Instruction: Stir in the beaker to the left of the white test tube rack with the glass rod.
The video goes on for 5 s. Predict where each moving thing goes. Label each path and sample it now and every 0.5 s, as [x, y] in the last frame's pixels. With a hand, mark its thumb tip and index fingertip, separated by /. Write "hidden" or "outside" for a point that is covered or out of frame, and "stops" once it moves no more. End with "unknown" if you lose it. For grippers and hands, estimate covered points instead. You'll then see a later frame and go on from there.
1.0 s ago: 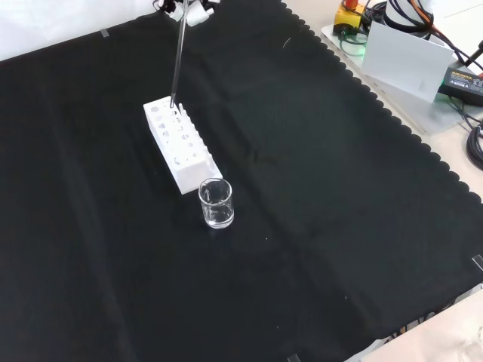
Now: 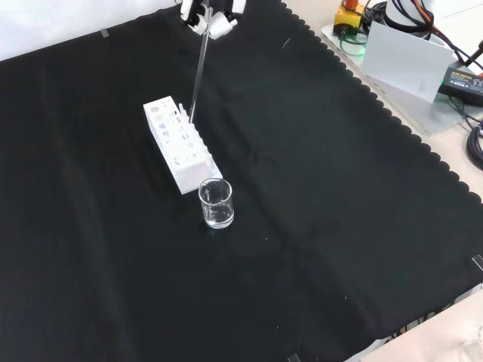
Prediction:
glass rod: [201, 65] [219, 91] [230, 112] [229, 119] [219, 138] [214, 143] [220, 152] [223, 160] [214, 162] [218, 164] [223, 167]
white robot hand: [212, 34]/[202, 31] [231, 59]/[220, 57] [241, 81]/[231, 80] [239, 87]/[229, 86] [228, 107]/[219, 107] [222, 113]/[213, 114] [226, 124]/[217, 126] [229, 134]/[220, 136] [220, 137]/[211, 139] [224, 139]/[215, 141] [229, 140]/[219, 143]

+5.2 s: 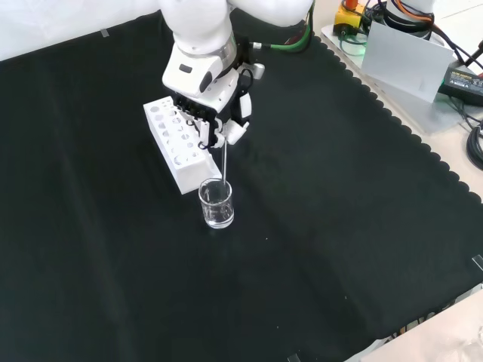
glass rod: [224, 167] [215, 164] [206, 161] [215, 160] [210, 169] [203, 166] [216, 167] [219, 175] [212, 168] [223, 159] [234, 158]
white robot hand: [230, 141]/[221, 143] [219, 138]/[210, 140] [208, 134]/[199, 136] [220, 134]/[211, 136] [215, 143]/[206, 144] [207, 139]/[198, 140] [221, 138]/[211, 141] [224, 146]/[214, 148] [217, 141]/[208, 143] [230, 131]/[221, 133] [245, 130]/[236, 132]

